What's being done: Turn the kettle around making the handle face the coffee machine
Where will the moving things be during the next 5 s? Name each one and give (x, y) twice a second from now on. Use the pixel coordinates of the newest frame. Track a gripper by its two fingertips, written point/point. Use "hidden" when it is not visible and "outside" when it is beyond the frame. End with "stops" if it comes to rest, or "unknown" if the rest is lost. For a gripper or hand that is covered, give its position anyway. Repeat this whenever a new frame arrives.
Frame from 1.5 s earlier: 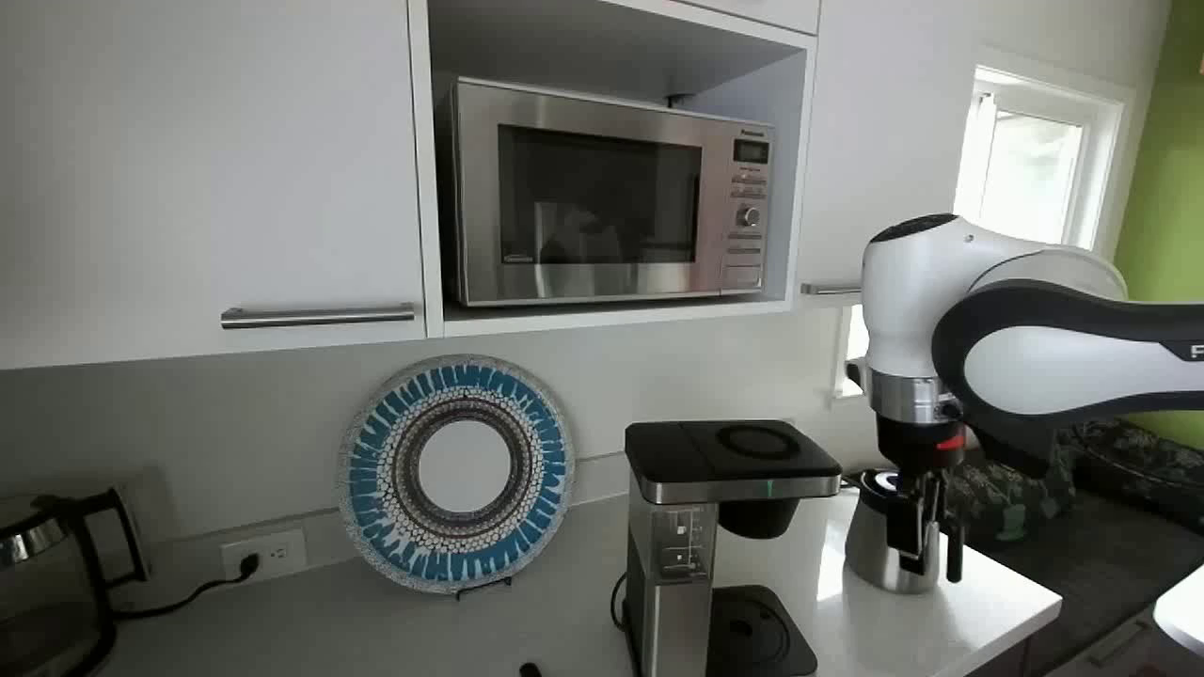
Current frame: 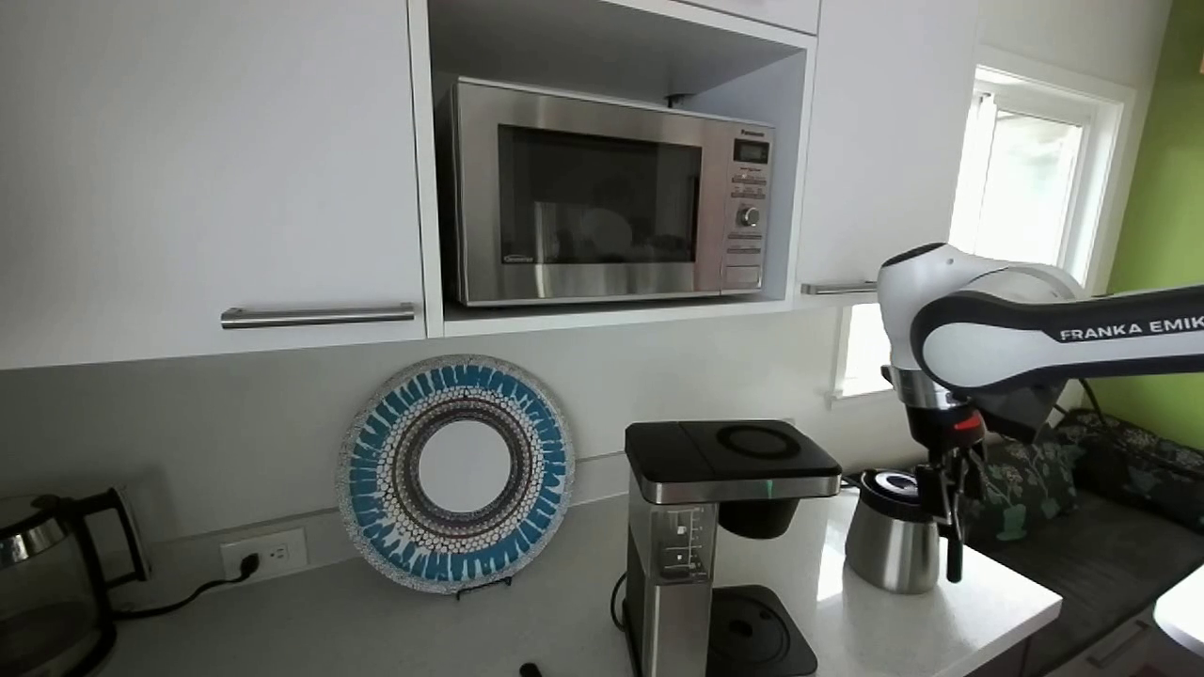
gripper: (974, 498)/(951, 535) (973, 488)/(954, 517) (973, 486)/(954, 516) (988, 492)/(962, 516) (992, 501)/(965, 522) (982, 512)/(956, 531) (963, 512)/(937, 528) (949, 524)/(938, 530) (944, 524)/(934, 530) (930, 525)/(914, 528) (916, 523)/(897, 523)

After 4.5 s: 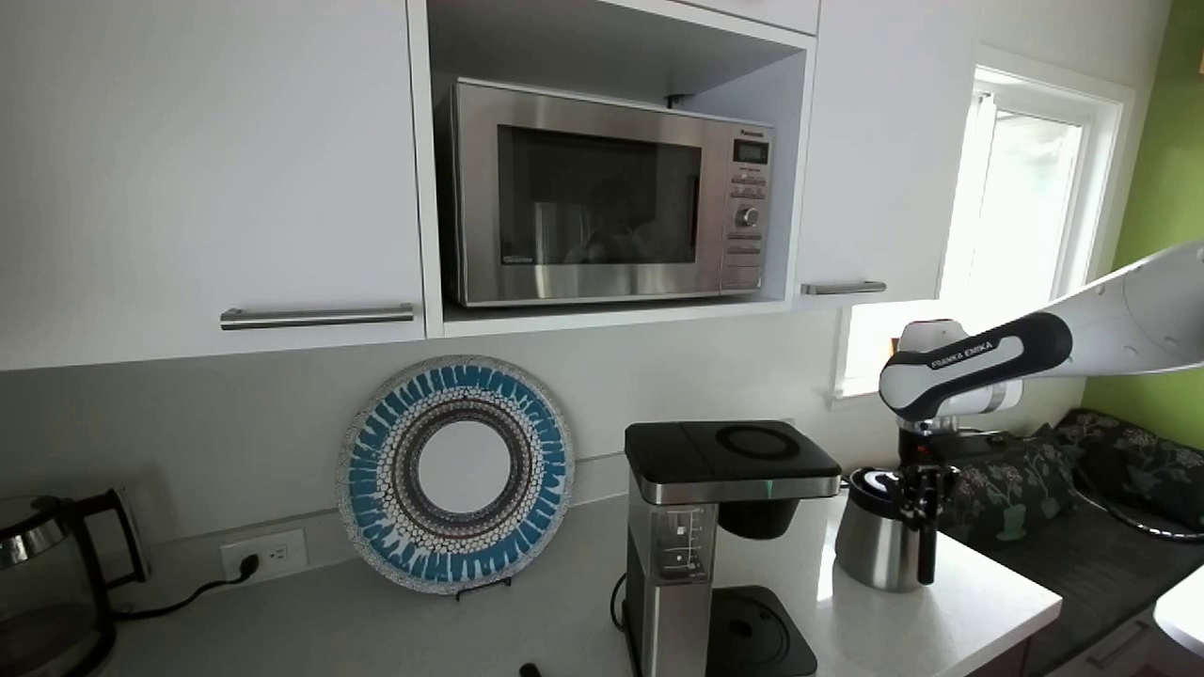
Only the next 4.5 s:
gripper: (929, 525)/(913, 528) (916, 523)/(896, 522) (912, 521)/(891, 517) (902, 518)/(882, 513) (894, 515)/(876, 509) (895, 493)/(852, 479) (933, 465)/(878, 461) (959, 443)/(912, 452) (968, 414)/(936, 433) (976, 407)/(945, 426)

